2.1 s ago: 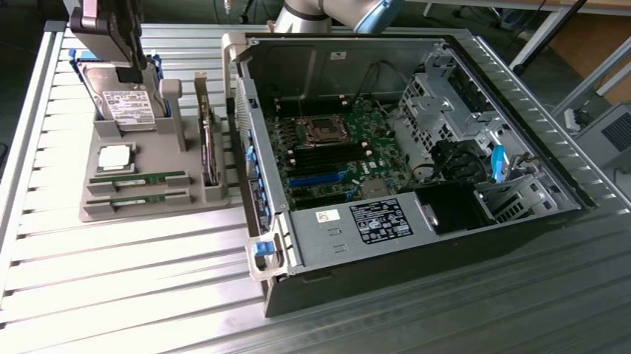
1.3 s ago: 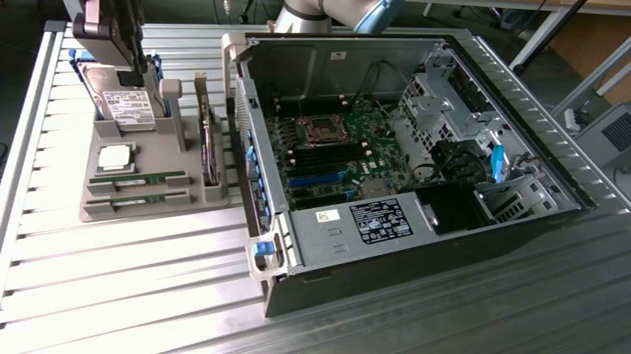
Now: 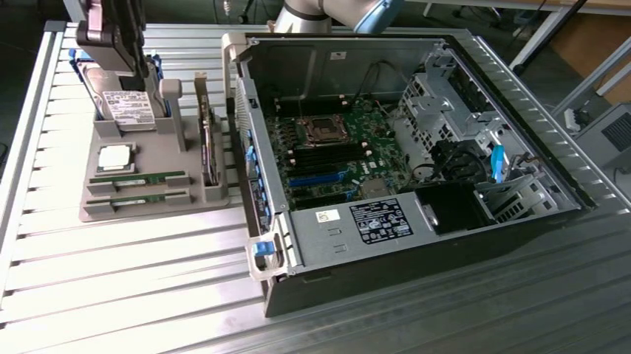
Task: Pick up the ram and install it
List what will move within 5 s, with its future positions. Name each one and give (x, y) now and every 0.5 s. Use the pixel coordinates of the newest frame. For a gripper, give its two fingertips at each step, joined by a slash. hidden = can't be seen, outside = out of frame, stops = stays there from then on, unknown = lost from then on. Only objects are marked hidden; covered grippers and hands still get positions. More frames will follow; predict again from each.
gripper: (139, 76)/(137, 88) (140, 78)/(137, 89) (140, 80)/(138, 91) (141, 81)/(138, 92) (141, 83)/(139, 94) (142, 86)/(140, 97) (141, 89)/(139, 100) (141, 91)/(139, 102) (142, 93)/(139, 104) stops

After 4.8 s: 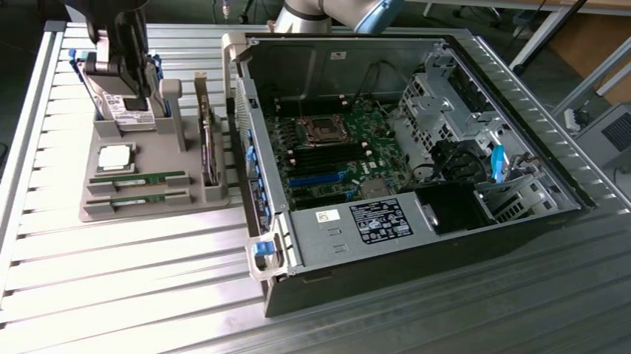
gripper: (142, 96)/(139, 107) (142, 98)/(140, 109) (143, 100)/(140, 111) (143, 102)/(141, 113) (143, 104)/(141, 115) (144, 105)/(141, 116) (144, 107)/(142, 118) (144, 109)/(142, 120) (145, 111)/(142, 122) stops

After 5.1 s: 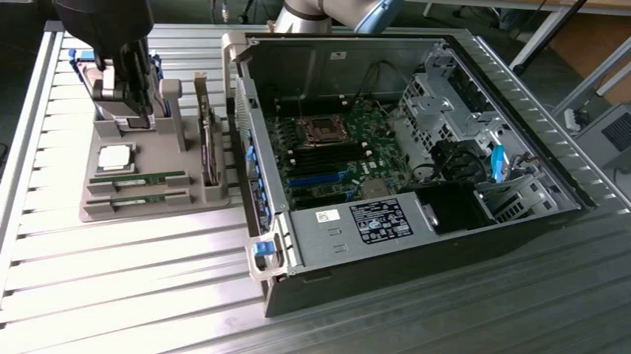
gripper: (144, 115)/(142, 126) (144, 117)/(142, 129) (144, 119)/(142, 131) (145, 121)/(142, 132) (145, 123)/(143, 134) (146, 125)/(144, 136) (146, 127)/(144, 138) (145, 131)/(143, 142) stops

